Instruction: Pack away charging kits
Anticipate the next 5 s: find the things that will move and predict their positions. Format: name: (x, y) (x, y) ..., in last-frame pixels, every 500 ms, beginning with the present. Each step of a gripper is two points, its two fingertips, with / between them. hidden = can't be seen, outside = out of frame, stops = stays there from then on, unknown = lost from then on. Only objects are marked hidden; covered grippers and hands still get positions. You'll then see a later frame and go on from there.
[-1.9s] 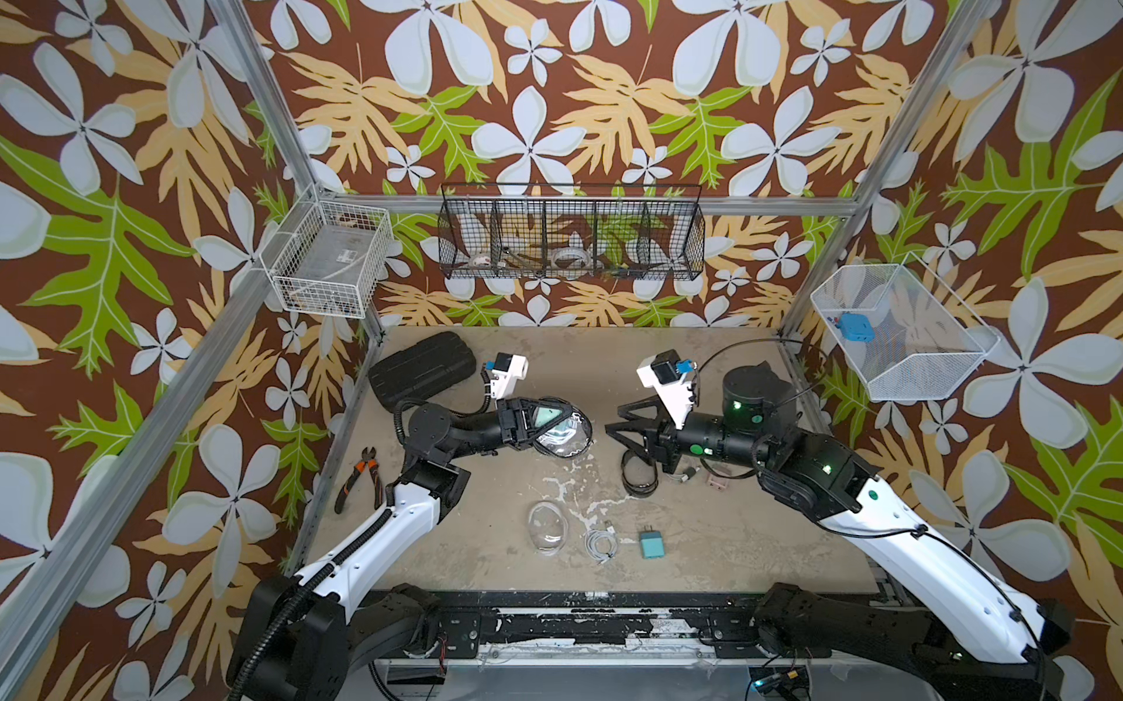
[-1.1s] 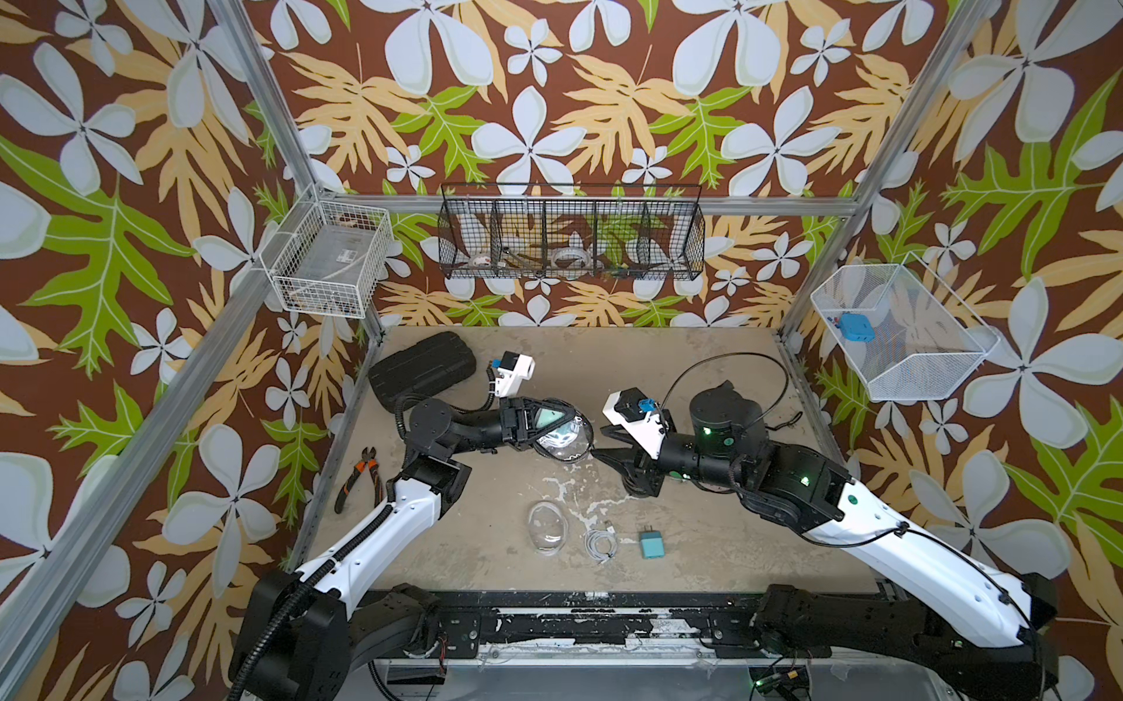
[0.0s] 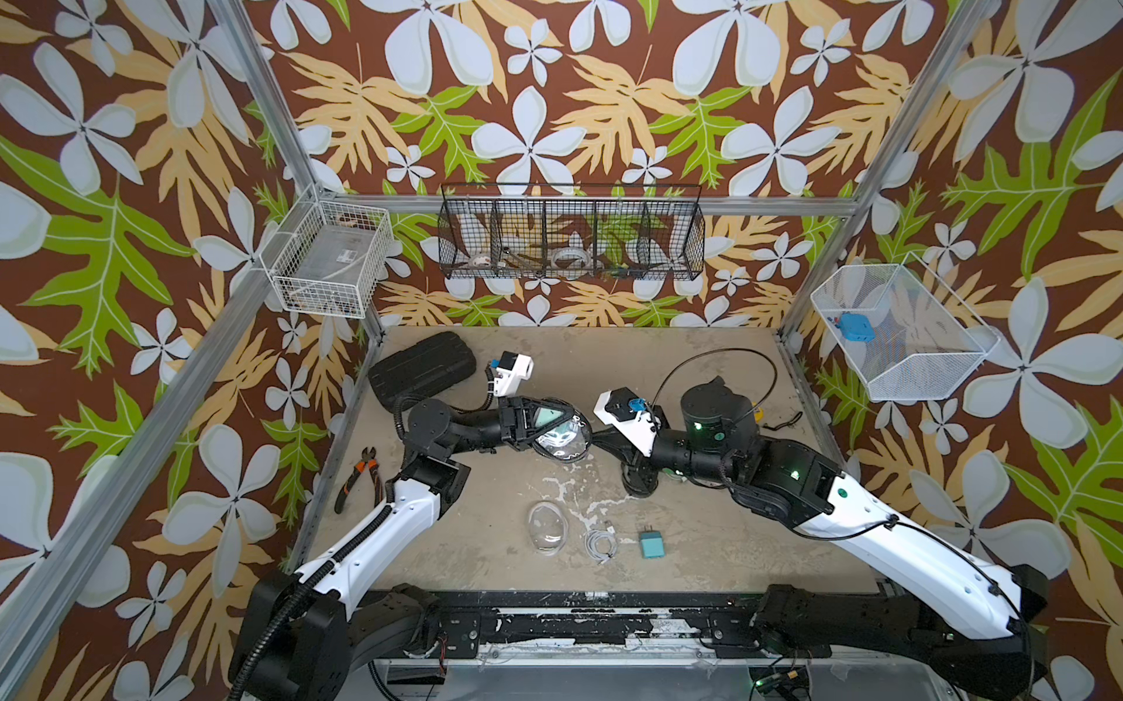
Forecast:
round clear zip case with green charger: (560, 429) (559, 431) (557, 434) (565, 425) (581, 442) (603, 463) (618, 477) (616, 475) (603, 467) (587, 459) (581, 456)
oval clear zip case with black rim: (639, 471) (639, 471) (639, 471) (639, 471) (639, 471) (648, 476) (663, 482) (663, 482) (663, 482) (663, 482) (651, 496)
robot's left gripper: (574, 416)/(572, 412) (573, 418)/(572, 414) (566, 420)/(566, 416) (574, 413)/(581, 408) (547, 429)/(576, 420) (607, 444)/(647, 449) (613, 455)/(651, 461) (605, 474)/(638, 485) (596, 443)/(634, 454) (660, 448)/(702, 450) (632, 490)/(666, 501)
robot's right gripper: (590, 439)/(590, 438) (592, 425)/(592, 425) (591, 426)/(601, 411) (630, 422)/(656, 406) (657, 410)/(683, 402) (712, 425)/(739, 429) (704, 441)/(728, 445) (702, 440)/(725, 445) (701, 439)/(724, 443) (719, 452)/(739, 463) (721, 455)/(741, 465)

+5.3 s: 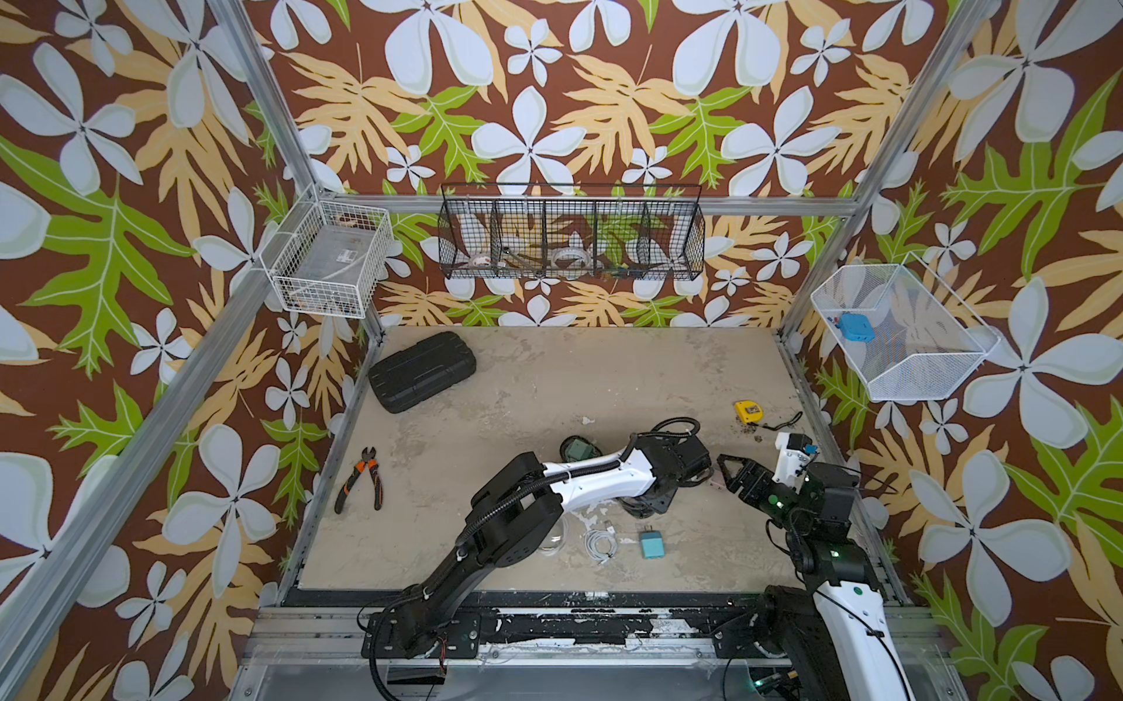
robot's left gripper: (633, 486)/(655, 499) (655, 492)/(656, 493) (632, 493)/(633, 494) (627, 488)/(628, 490) (629, 492)/(630, 494) (643, 502)/(645, 504) (639, 486)/(657, 515) (657, 473)/(684, 490) (645, 474)/(674, 488) (627, 494)/(655, 508) (633, 499)/(647, 506)
robot's right gripper: (720, 458)/(739, 469) (723, 453)/(742, 464) (711, 453)/(726, 462) (687, 456)/(702, 463) (677, 456)/(695, 462) (693, 463)/(711, 471) (694, 460)/(711, 468) (705, 462)/(721, 473) stops

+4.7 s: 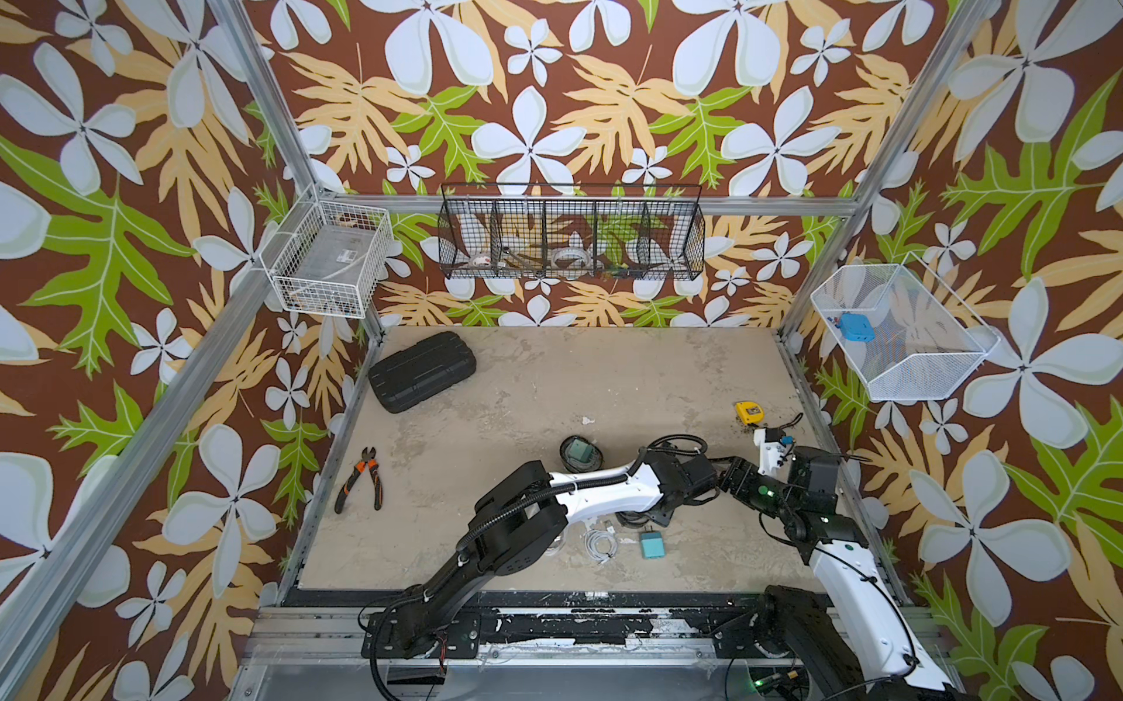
oval clear zip case with black rim: (635, 503) (630, 502) (632, 498) (638, 491) (633, 488) (627, 484) (628, 481) (630, 478) (631, 478) (633, 481) (639, 484)
small coiled white cable: hidden hidden hidden (688, 466) (687, 466) (685, 465) (682, 463) (676, 460) (677, 461) (680, 470) (669, 480)
robot's left gripper: (628, 495)/(655, 509) (635, 500)/(644, 505) (632, 499)/(634, 500) (626, 495)/(628, 495) (629, 484)/(630, 485) (624, 482)/(625, 483) (624, 478)/(626, 479) (625, 474)/(626, 474) (627, 472)/(628, 473) (628, 478)/(630, 479) (637, 479)/(639, 480)
robot's right gripper: (705, 463)/(720, 473) (705, 463)/(720, 473) (702, 466)/(715, 474) (693, 464)/(704, 469) (688, 464)/(706, 472) (681, 479)/(701, 489) (683, 466)/(701, 475) (677, 456)/(695, 464) (683, 456)/(684, 456) (695, 448)/(696, 448) (672, 473)/(674, 473)

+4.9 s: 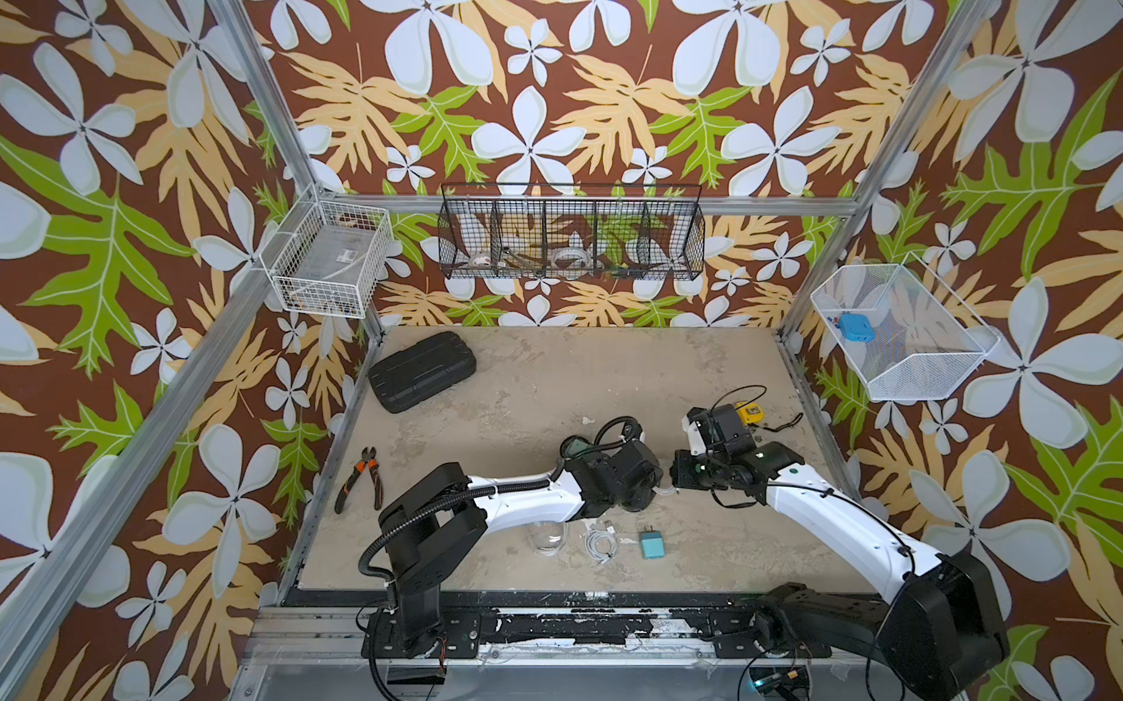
small coiled white cable: (670, 478) (659, 489) (644, 488) (635, 483) stops
robot's right gripper: (673, 472)/(675, 472) (669, 489)/(671, 489) (658, 475)/(660, 475) (644, 476)/(646, 476) (640, 476)/(642, 476) (639, 482)/(641, 482) (641, 474)/(646, 474) (643, 459)/(663, 460) (688, 460)/(718, 471) (704, 466)/(732, 480) (708, 474)/(727, 482)

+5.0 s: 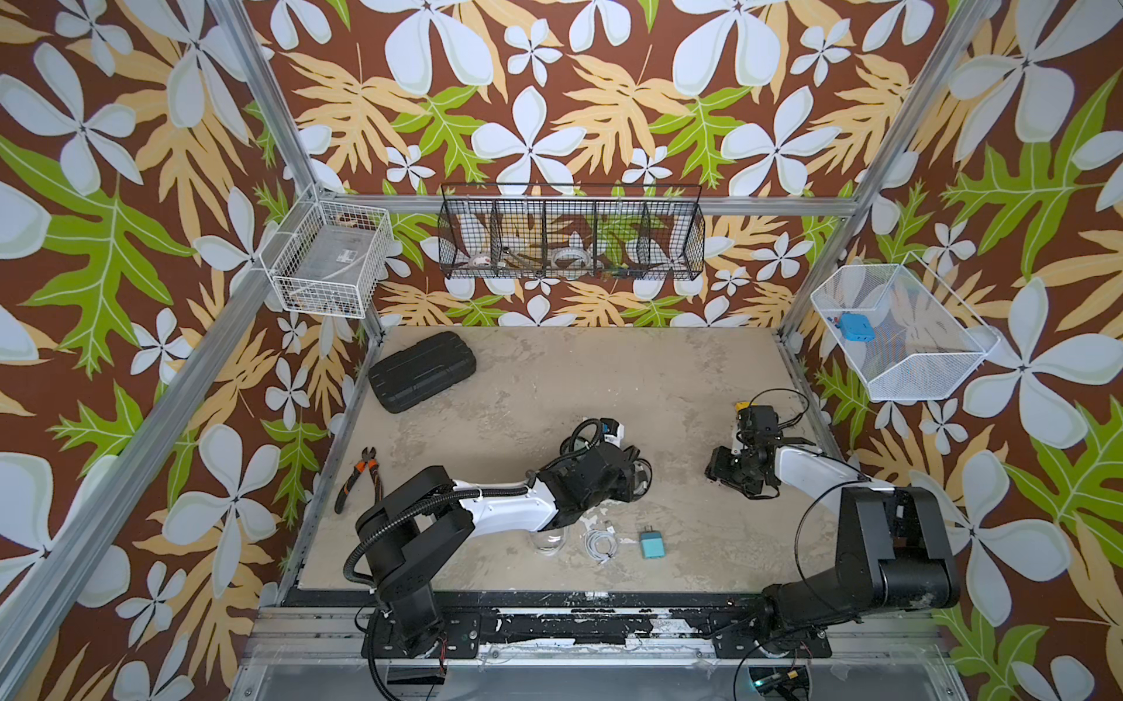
pink charger block: (718, 477) hidden (646, 466) (640, 474) (637, 480) (637, 484) (639, 489) (639, 492) (640, 498) stops
robot's left gripper: (629, 468)/(630, 468) (634, 465)/(635, 466) (637, 471)/(638, 471) (632, 470)/(633, 470) (632, 470)/(633, 470) (630, 471)/(631, 470) (631, 476)/(644, 476) (617, 483)/(640, 488) (615, 484)/(638, 489) (619, 483)/(642, 486) (627, 492)/(650, 492)
robot's right gripper: (706, 473)/(727, 482) (700, 463)/(713, 466) (648, 468)/(660, 470) (639, 475)/(651, 476) (628, 479)/(645, 480) (629, 477)/(643, 479) (654, 450)/(668, 453) (645, 475)/(659, 478) (654, 490)/(655, 490) stops

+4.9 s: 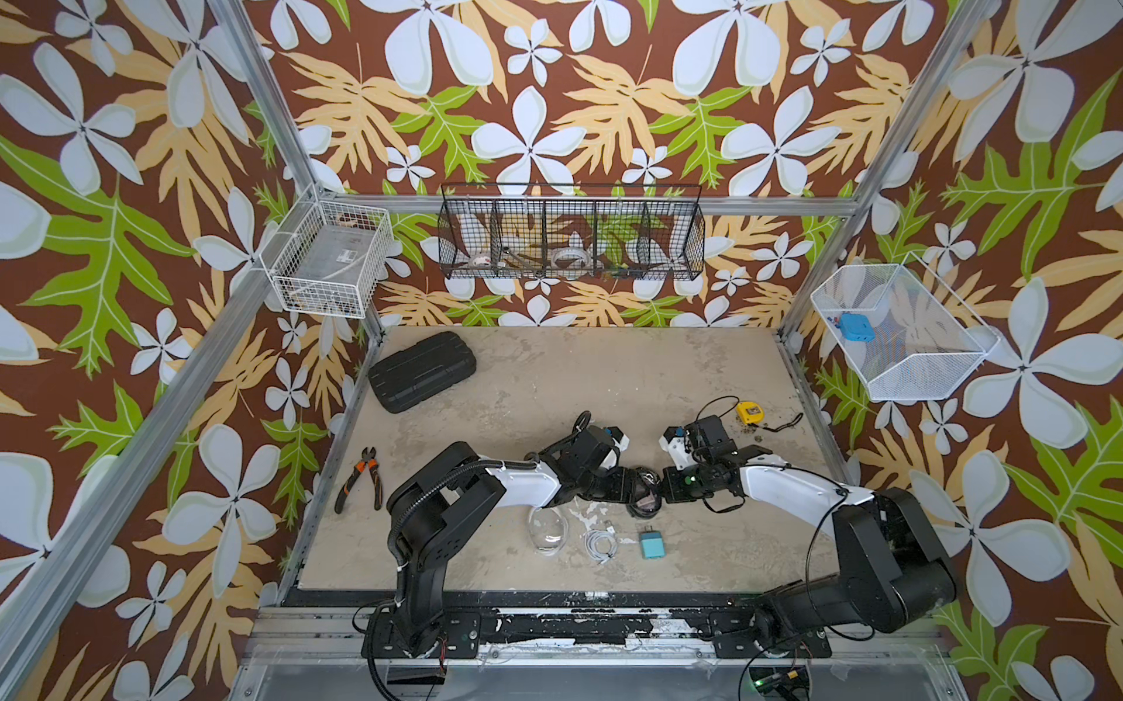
oval clear zip case with black rim: (644, 492) (645, 492) (646, 492) (648, 490) (645, 469) (633, 422) (632, 414) stops
small coiled white cable: (644, 489) (645, 489) (646, 488) (648, 486) (645, 466) (633, 419) (632, 411) stops
pink charger block: (646, 499) (647, 498) (648, 497) (649, 495) (648, 477) (637, 429) (636, 421) stops
robot's left gripper: (626, 490)/(649, 491) (635, 496)/(654, 493) (639, 493)/(658, 489) (643, 498)/(653, 494) (640, 479)/(647, 475) (630, 428)/(637, 422) (630, 421)/(635, 412) stops
robot's right gripper: (659, 493)/(659, 493) (660, 493)/(660, 493) (661, 489)/(661, 489) (660, 488)/(660, 488) (655, 448)/(666, 445) (672, 432)/(683, 428) (643, 441)/(654, 436) (636, 441)/(645, 436) (635, 438)/(643, 434) (639, 433)/(640, 433) (662, 433)/(663, 433)

